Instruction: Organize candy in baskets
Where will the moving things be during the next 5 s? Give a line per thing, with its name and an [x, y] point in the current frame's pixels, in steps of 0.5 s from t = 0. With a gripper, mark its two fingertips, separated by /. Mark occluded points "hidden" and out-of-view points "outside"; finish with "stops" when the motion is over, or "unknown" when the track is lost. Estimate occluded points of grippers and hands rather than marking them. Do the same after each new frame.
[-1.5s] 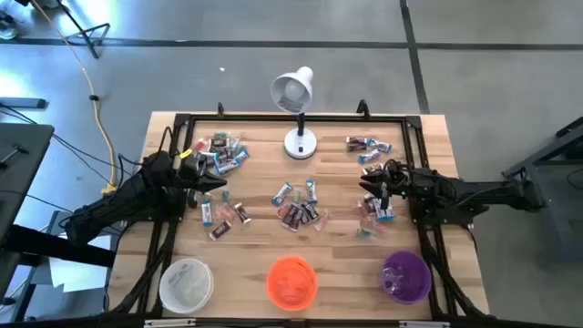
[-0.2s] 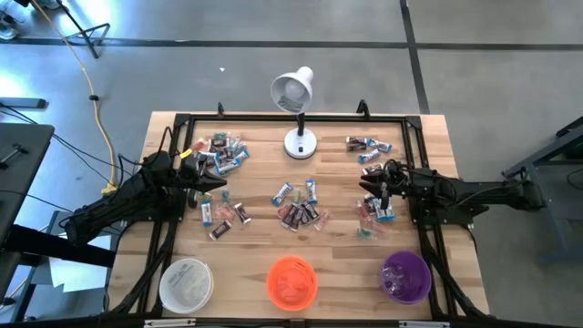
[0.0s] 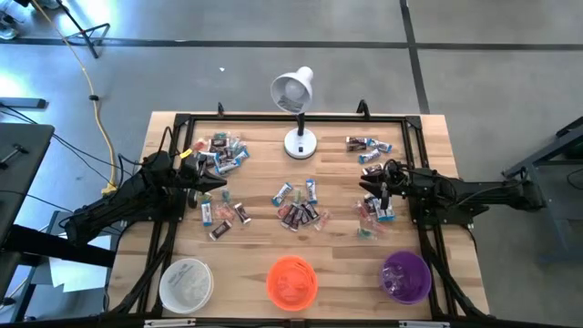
robot's left gripper: [227, 184]/[227, 184] [227, 184]/[227, 184] [227, 184]/[227, 184] [227, 179]/[227, 179] [226, 164]/[226, 164] [225, 159]/[225, 159] [224, 157]/[224, 157] [223, 156]/[223, 156] [223, 155]/[223, 155] [228, 148]/[230, 150] [228, 147]/[232, 150]

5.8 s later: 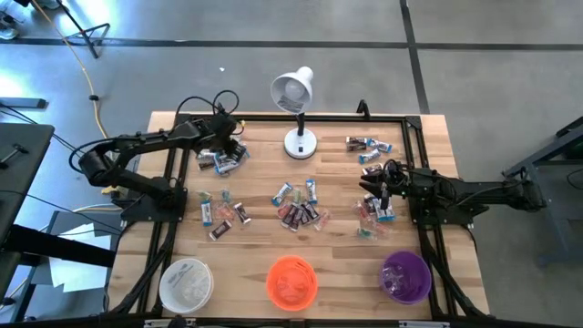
robot's left gripper: [229, 141]/[235, 145] [231, 139]/[239, 143] [229, 139]/[237, 143] [231, 144]/[240, 147] [231, 146]/[239, 148] [231, 146]/[237, 148] [233, 148]/[235, 148] [231, 146]/[233, 146] [232, 146]/[233, 146] [229, 156]/[230, 156] [228, 180]/[229, 180]

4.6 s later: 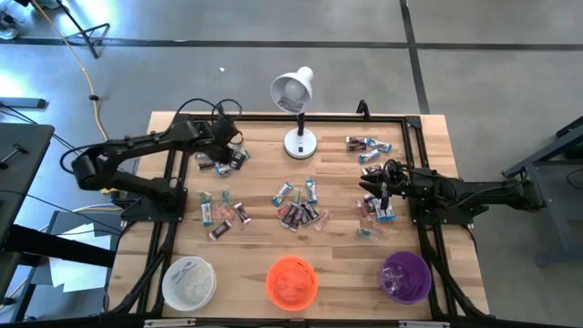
robot's left gripper: [229, 158]/[230, 159] [229, 187]/[230, 187] [227, 236]/[228, 236] [195, 257]/[196, 257] [177, 271]/[180, 274] [184, 250]/[188, 255] [225, 199]/[229, 205] [247, 158]/[252, 162] [237, 147]/[244, 150] [234, 148]/[241, 150] [232, 144]/[240, 146]

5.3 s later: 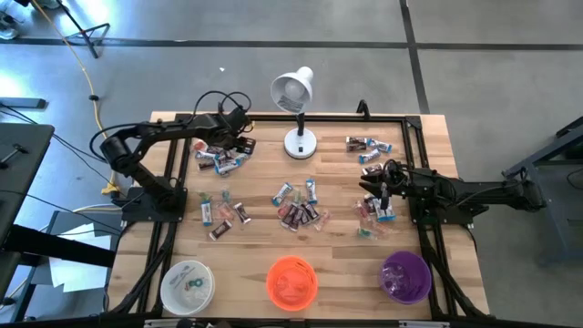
robot's left gripper: [231, 144]/[241, 147] [234, 149]/[244, 152] [231, 147]/[241, 150] [228, 144]/[238, 147] [230, 145]/[237, 148] [232, 147]/[236, 149] [233, 150]/[238, 153] [236, 152]/[236, 152] [239, 151]/[239, 151] [241, 144]/[241, 144] [238, 166]/[238, 166]

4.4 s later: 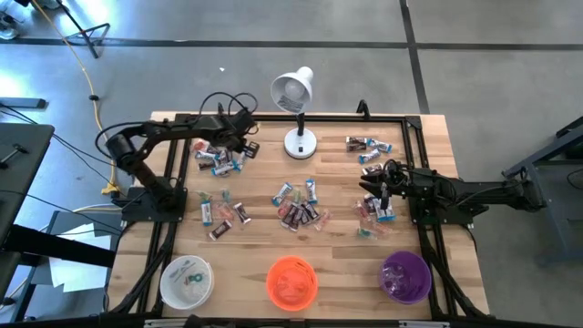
robot's left gripper: [241, 146]/[241, 146] [238, 158]/[238, 158] [223, 196]/[223, 196] [206, 241]/[206, 241] [193, 261]/[193, 261] [185, 271]/[189, 274] [195, 243]/[199, 249] [217, 199]/[222, 205] [235, 157]/[240, 161] [217, 149]/[222, 153] [198, 149]/[203, 153]

